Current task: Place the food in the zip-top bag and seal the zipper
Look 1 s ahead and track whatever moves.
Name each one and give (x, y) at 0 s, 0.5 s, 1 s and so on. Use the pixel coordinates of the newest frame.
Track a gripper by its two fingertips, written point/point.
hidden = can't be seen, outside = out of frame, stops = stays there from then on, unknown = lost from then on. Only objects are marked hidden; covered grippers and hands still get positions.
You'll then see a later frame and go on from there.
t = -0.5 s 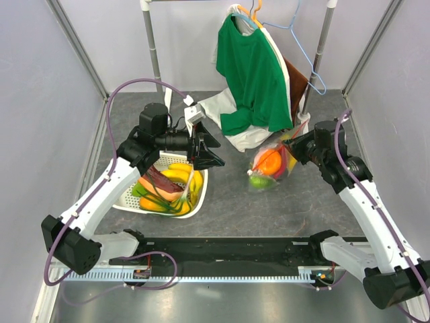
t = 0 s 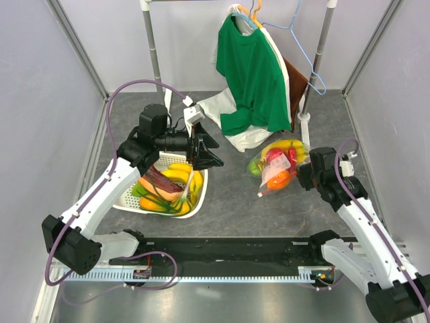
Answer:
zip-top bag of food: (277, 165) (285, 176) (286, 176)
robot's left gripper: (219, 146)/(224, 162) (217, 151)/(222, 165) (179, 137)/(192, 144)
robot's right gripper: (295, 168)/(297, 172) (302, 165)/(316, 185) (298, 145)/(321, 153)

